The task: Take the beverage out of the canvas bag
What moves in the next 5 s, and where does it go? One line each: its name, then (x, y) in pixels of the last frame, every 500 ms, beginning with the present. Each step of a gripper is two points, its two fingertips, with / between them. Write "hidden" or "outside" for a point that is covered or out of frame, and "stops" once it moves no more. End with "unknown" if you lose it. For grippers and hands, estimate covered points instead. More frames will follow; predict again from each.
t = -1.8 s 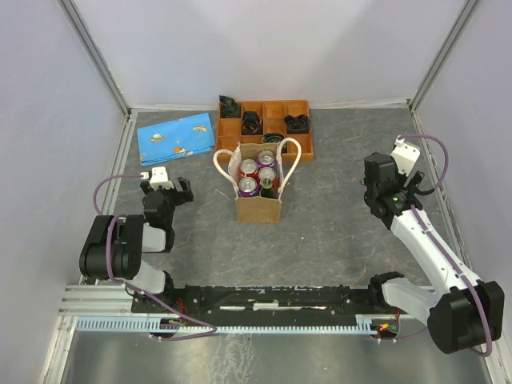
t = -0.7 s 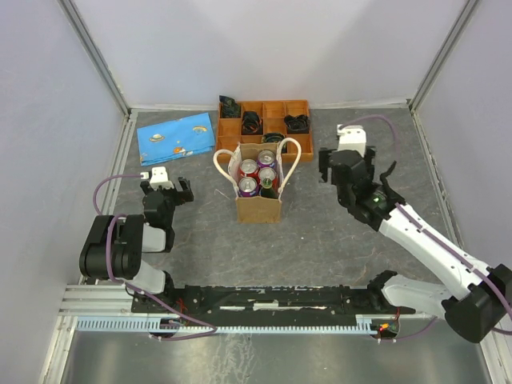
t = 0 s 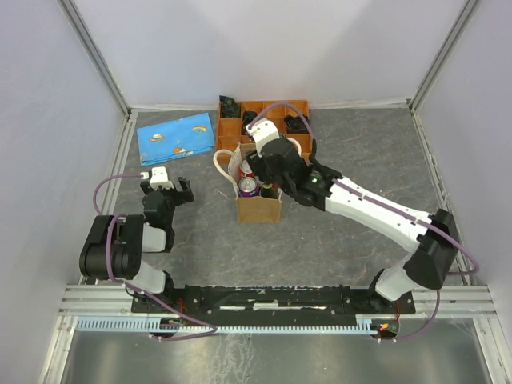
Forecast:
green glass bottle: (268, 192) hidden hidden hidden hidden (267, 178) hidden (354, 134) (345, 159) (340, 168) (339, 167)
robot's right gripper: (255, 167)/(272, 157) (252, 181)/(270, 169) (257, 192)/(275, 181) (259, 185)/(268, 180) (257, 183)/(265, 178) (252, 167)/(259, 161) (287, 105)/(299, 101) (361, 106)/(371, 107) (351, 136)/(360, 137) (344, 144)/(352, 145) (333, 146)/(355, 149)

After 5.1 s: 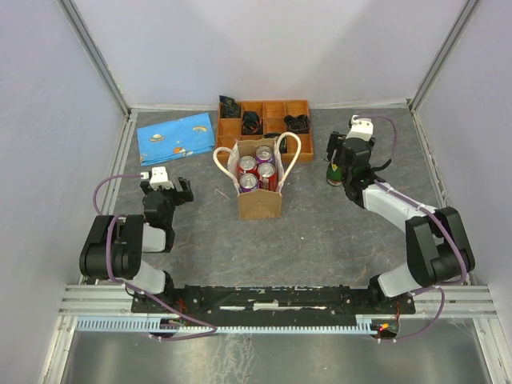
purple soda can: (249, 186) (249, 186) (249, 186) (249, 186) (249, 190) (247, 190) hidden hidden hidden (257, 157) (311, 137)
robot's right gripper: (331, 146)/(355, 149) (317, 110)/(346, 110) (263, 138)/(266, 137) (253, 174)/(259, 171) (240, 196)/(262, 184) (237, 196)/(260, 184) (235, 194)/(256, 185) (240, 194)/(257, 186) (245, 193)/(262, 184) (244, 169)/(263, 158) (300, 134)/(327, 127)

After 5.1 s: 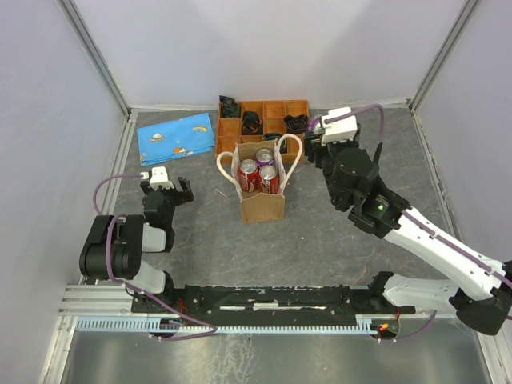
purple soda can: (318, 134) hidden (311, 175) (307, 178) stops
robot's right gripper: (308, 133)/(335, 127) (321, 157)/(345, 154) (303, 175)/(323, 172) (298, 179)/(317, 177) (296, 177)/(316, 175) (291, 168)/(316, 163) (287, 146)/(313, 138) (255, 170)/(276, 156) (252, 181)/(273, 166) (257, 184)/(277, 171) (259, 187)/(275, 177)

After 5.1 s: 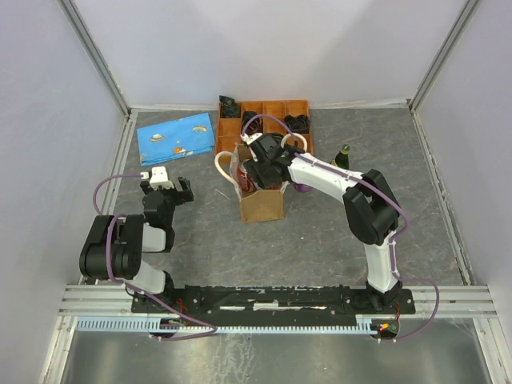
red cola can: (270, 179) (263, 178) (262, 178) hidden (315, 132) hidden (337, 190) (333, 196) stops
robot's right gripper: (259, 187)/(275, 177) (252, 186)/(267, 176) (250, 185)/(265, 173) (250, 154)/(268, 140) (313, 133)/(339, 125) (337, 177)/(360, 174) (328, 190)/(349, 190) (326, 194)/(346, 196) (324, 194)/(350, 197) (321, 167)/(350, 169) (266, 146)/(286, 139)

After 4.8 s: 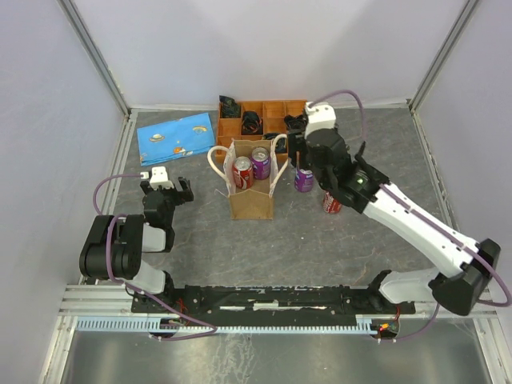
red cola can: (243, 173) (243, 173) (243, 173) (243, 173) (243, 173) (243, 173) (244, 173) (246, 174) hidden (296, 144) hidden
robot's right gripper: (290, 148)/(315, 143) (238, 158)/(255, 147) (235, 174)/(250, 158) (235, 170)/(250, 153) (234, 171)/(247, 155) (234, 175)/(247, 158) (240, 181)/(250, 168) (241, 184)/(252, 170) (231, 166)/(243, 149) (277, 146)/(299, 132) (300, 177)/(321, 167)

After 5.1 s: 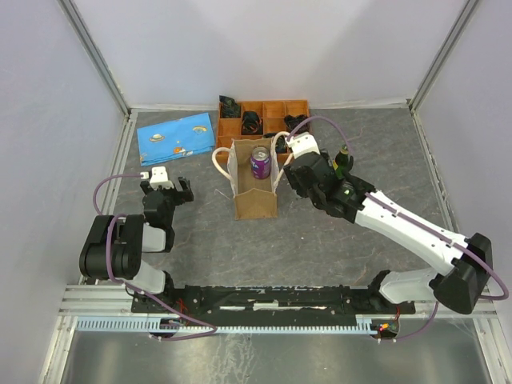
robot's right gripper: (299, 182)/(321, 172) (297, 195)/(317, 188) (299, 201)/(319, 196) (297, 202)/(322, 197) (294, 180)/(322, 173) (270, 157)/(298, 146) (239, 159)/(263, 144) (245, 158)/(268, 146) (247, 164)/(269, 152) (250, 169)/(272, 158) (251, 169)/(268, 161)

